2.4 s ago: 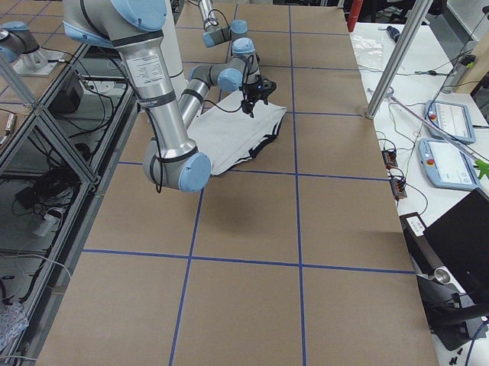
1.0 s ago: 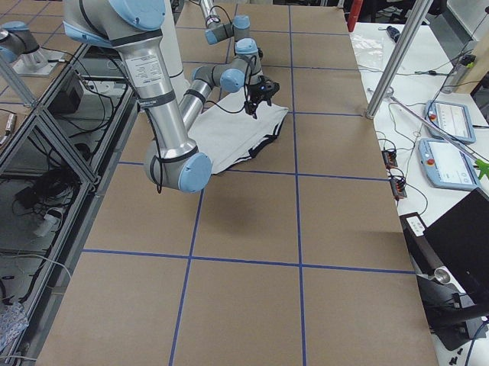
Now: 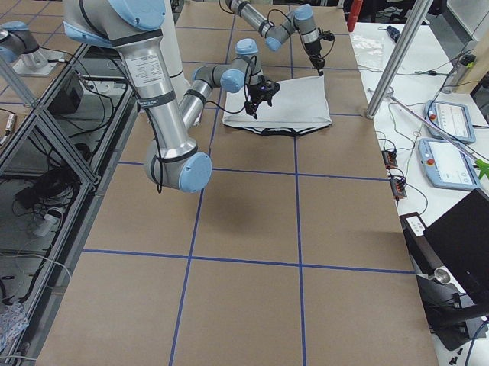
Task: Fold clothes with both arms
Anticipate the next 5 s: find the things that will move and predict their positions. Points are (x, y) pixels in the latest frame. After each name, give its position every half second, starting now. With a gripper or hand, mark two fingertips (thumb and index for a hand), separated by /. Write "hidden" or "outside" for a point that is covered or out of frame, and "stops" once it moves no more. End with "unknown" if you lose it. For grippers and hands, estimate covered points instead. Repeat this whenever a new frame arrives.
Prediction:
robot's left gripper: (319, 76)/(319, 76) (327, 77)/(329, 78) (319, 69)/(324, 70) (314, 65)/(318, 66) stops
robot's right gripper: (270, 107)/(256, 119) (270, 106)/(257, 118) (259, 106)/(251, 118) (245, 105)/(242, 116) (240, 111)/(241, 122) (240, 126)/(242, 135) (242, 126)/(245, 136) (246, 113)/(244, 124) (245, 107)/(235, 117) (242, 110)/(230, 120) (240, 114)/(228, 124)

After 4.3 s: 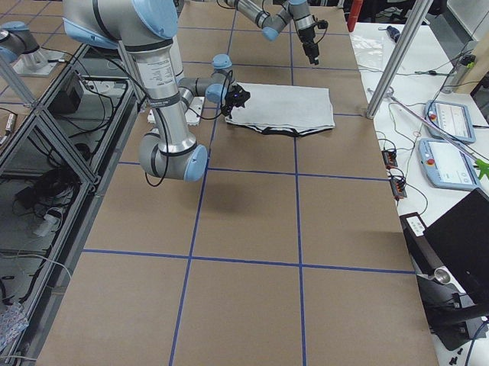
robot's left gripper: (312, 64)/(317, 66) (312, 64)/(317, 65) (313, 64)/(317, 65) (313, 64)/(317, 65) (313, 63)/(317, 64) (313, 63)/(317, 64) (312, 62)/(316, 63) (306, 61)/(311, 62) (269, 71)/(274, 71) (239, 83)/(244, 85) (232, 85)/(237, 87)
robot's right gripper: (243, 107)/(232, 117) (241, 112)/(229, 122) (239, 114)/(227, 124) (239, 115)/(228, 124) (236, 119)/(232, 122) (239, 118)/(238, 118) (243, 112)/(242, 113) (243, 113)/(242, 113) (242, 113)/(241, 114) stops

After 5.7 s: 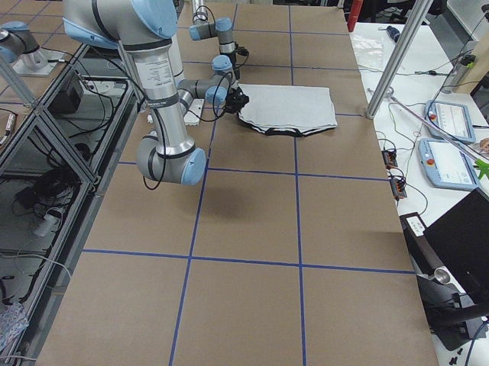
light grey shirt with black trim: (287, 109) (287, 109) (286, 108) (280, 107) (274, 106) (275, 107) (280, 109) (285, 110) stops
robot's left gripper: (231, 85)/(237, 87) (233, 85)/(237, 87) (235, 84)/(235, 84) (228, 69)/(228, 69) (231, 61)/(231, 61) (256, 61)/(256, 61) (275, 64)/(275, 64) (284, 67)/(284, 67) (285, 69)/(286, 69) (289, 70)/(289, 70) (295, 74)/(295, 74)
robot's right gripper: (240, 115)/(239, 116) (240, 115)/(239, 115) (239, 114)/(238, 115) (228, 108)/(226, 109) (235, 97)/(233, 98) (261, 96)/(260, 97) (278, 99)/(277, 100) (290, 101)/(289, 101) (296, 103)/(295, 103) (297, 107)/(296, 108) (298, 109)/(297, 109)

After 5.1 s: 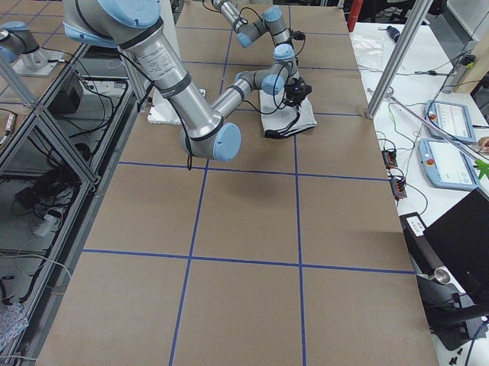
robot's left gripper: (296, 75)/(296, 75) (302, 71)/(305, 72) (308, 57)/(311, 61) (312, 27)/(307, 34) (312, 1)/(306, 8) outside/(297, 3) outside/(289, 2) stops
robot's right gripper: (299, 109)/(298, 110) (320, 108)/(311, 114) (337, 117)/(325, 130) (342, 154)/(336, 171) (326, 199)/(328, 222) (308, 213)/(312, 238) (302, 217)/(306, 242) (304, 213)/(309, 238) (300, 210)/(305, 235) (295, 210)/(299, 234) (294, 209)/(299, 233)

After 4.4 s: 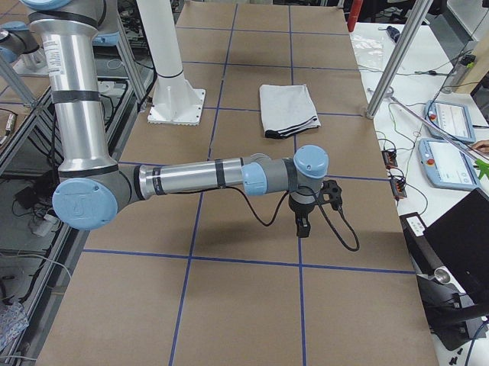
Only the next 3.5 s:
human hand: (478, 151)/(469, 147) (478, 150)/(469, 146) (478, 151)/(469, 147) (478, 151)/(469, 147) (478, 151)/(469, 147) (478, 151)/(470, 147) (481, 151)/(474, 147) (484, 150)/(479, 147)

